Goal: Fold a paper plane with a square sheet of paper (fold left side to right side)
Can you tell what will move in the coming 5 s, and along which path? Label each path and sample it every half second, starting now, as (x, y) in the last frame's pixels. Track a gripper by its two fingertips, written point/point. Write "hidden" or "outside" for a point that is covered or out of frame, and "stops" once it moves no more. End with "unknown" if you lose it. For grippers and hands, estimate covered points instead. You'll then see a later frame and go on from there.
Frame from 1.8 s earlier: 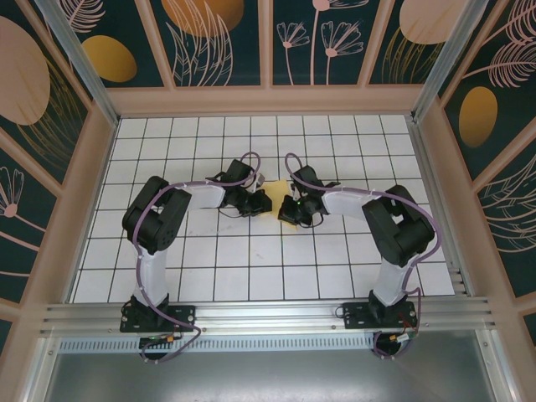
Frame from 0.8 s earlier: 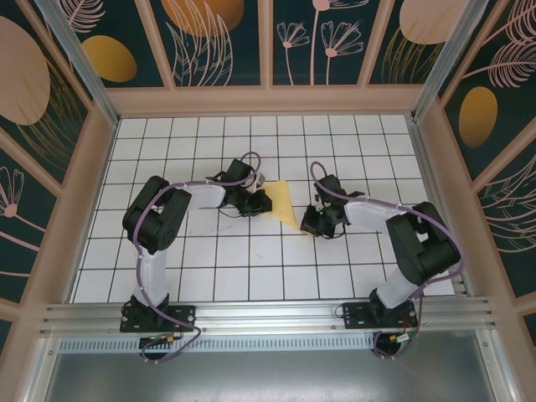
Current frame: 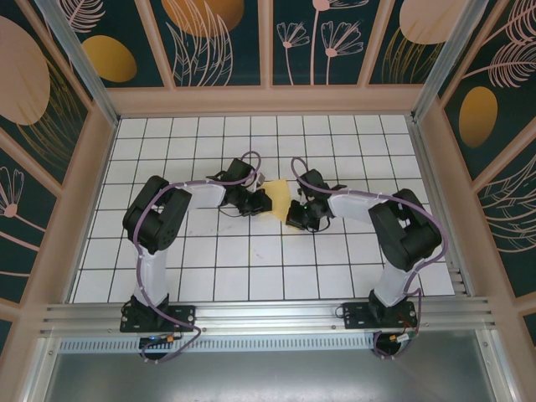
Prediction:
robot's left gripper: (269, 210)/(271, 209) (269, 203)/(272, 202) (281, 209)/(283, 208) (281, 216)/(283, 215) (280, 218)/(282, 218) (272, 213)/(274, 212) (258, 203)/(263, 202) (249, 201)/(259, 197) (251, 203)/(261, 198) (252, 204)/(262, 199) (263, 207)/(273, 203)
robot's right gripper: (289, 225)/(290, 225) (289, 225)/(290, 225) (289, 225)/(290, 225) (289, 225)/(290, 225) (290, 225)/(290, 225) (290, 225)/(291, 226) (290, 224)/(290, 225) (290, 203)/(301, 205) (286, 203)/(296, 203) (292, 204)/(293, 204) (295, 202)/(295, 202)

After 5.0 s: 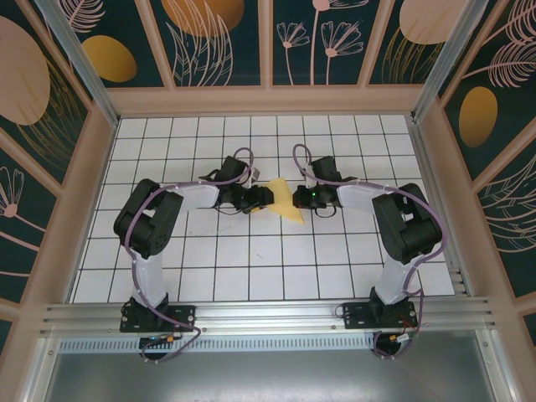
yellow paper sheet: (276, 199) (279, 199) (281, 199) (285, 198) (287, 198) (289, 198) (289, 197) (289, 193) (289, 190) (288, 192) (286, 195)
robot's left gripper: (263, 207)/(273, 203) (267, 207)/(277, 203) (268, 205)/(278, 200) (272, 203)/(282, 198) (275, 205)/(285, 200) (277, 204)/(286, 199) (282, 201)/(283, 201) (282, 196)/(283, 195) stops
robot's right gripper: (295, 202)/(295, 202) (296, 203)/(296, 203) (298, 204)/(299, 204) (302, 204)/(302, 205) (304, 205)/(304, 205) (304, 205)/(305, 205) (303, 204)/(306, 205) (302, 194)/(315, 194) (288, 217)/(301, 214) (290, 213)/(300, 210) (293, 213)/(299, 211)

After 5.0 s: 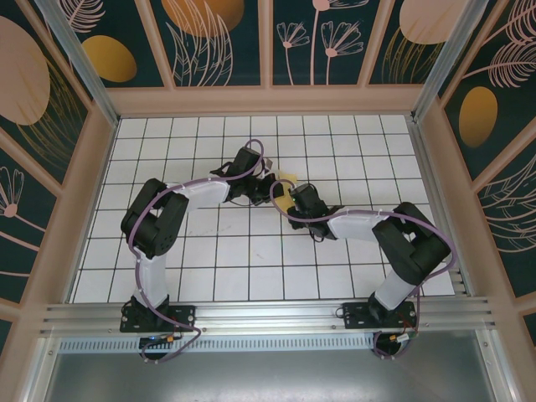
robot's left gripper: (283, 195)/(284, 194) (278, 196)/(285, 192) (271, 190)/(278, 186) (278, 201)/(283, 198) (279, 201)/(285, 198) stops
robot's right gripper: (293, 213)/(299, 211) (294, 216)/(298, 215) (296, 215)/(299, 214) (294, 215)/(297, 214) (289, 213)/(291, 213) (288, 213)/(290, 213) (287, 213)/(289, 213) (286, 213)/(289, 212) (295, 205)/(302, 206) (295, 197)/(300, 199) (287, 195)/(292, 197)

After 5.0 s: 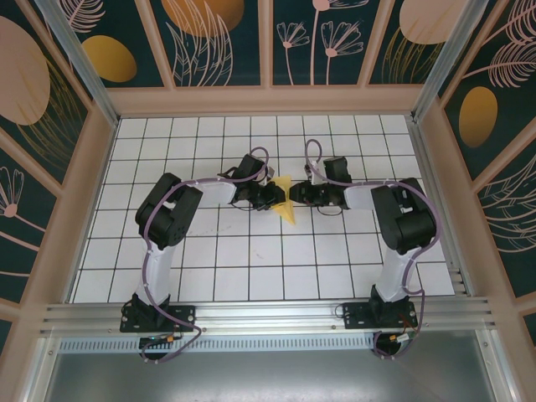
robot's left gripper: (282, 203)/(285, 201) (281, 204)/(285, 202) (281, 204)/(285, 202) (281, 202)/(286, 200) (286, 190)/(291, 188) (286, 193)/(290, 191) stops
robot's right gripper: (287, 196)/(292, 197) (286, 197)/(289, 197) (289, 199)/(291, 200) (290, 200)/(291, 200) (290, 200)/(291, 200) (290, 200)/(291, 200) (289, 200)/(291, 201) (289, 197)/(296, 198) (279, 210)/(285, 212) (280, 212)/(286, 213) (282, 216)/(288, 218)

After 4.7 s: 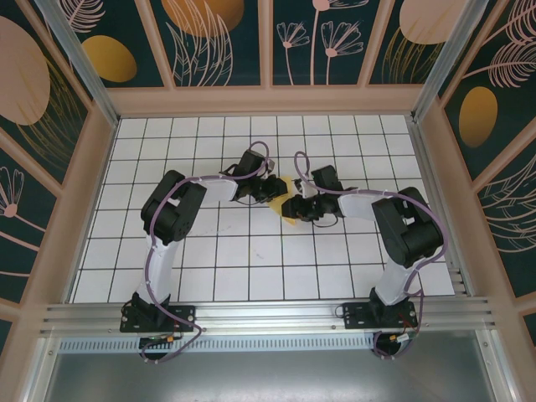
robot's right gripper: (281, 214)/(287, 215) (282, 217)/(288, 218) (287, 204)/(292, 206) (283, 208)/(288, 210) (281, 211)/(287, 213) (282, 212)/(288, 214) (285, 215)/(288, 216) (288, 219)/(291, 220) (294, 225)/(297, 226) (284, 216)/(289, 216) (282, 219)/(287, 220)

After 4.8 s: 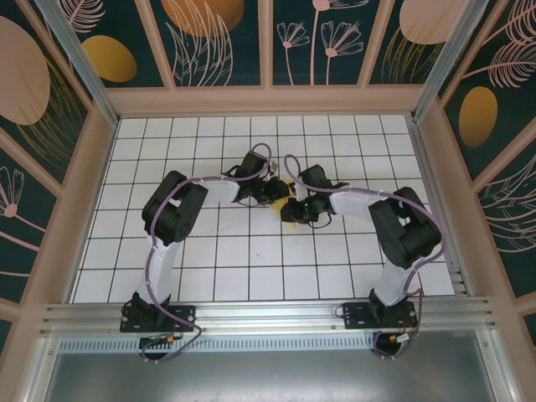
robot's left gripper: (285, 197)/(289, 195) (285, 197)/(289, 195) (285, 197)/(289, 195) (285, 197)/(289, 196) (285, 197)/(289, 195) (285, 196)/(288, 194) (275, 182)/(279, 179) (259, 169)/(263, 167) (273, 190)/(276, 189) (288, 208)/(290, 207) (291, 211)/(294, 210)
robot's right gripper: (282, 219)/(286, 219) (284, 222)/(289, 222) (289, 226)/(292, 226) (295, 223)/(297, 223) (289, 219)/(290, 220) (290, 221)/(290, 221) stops

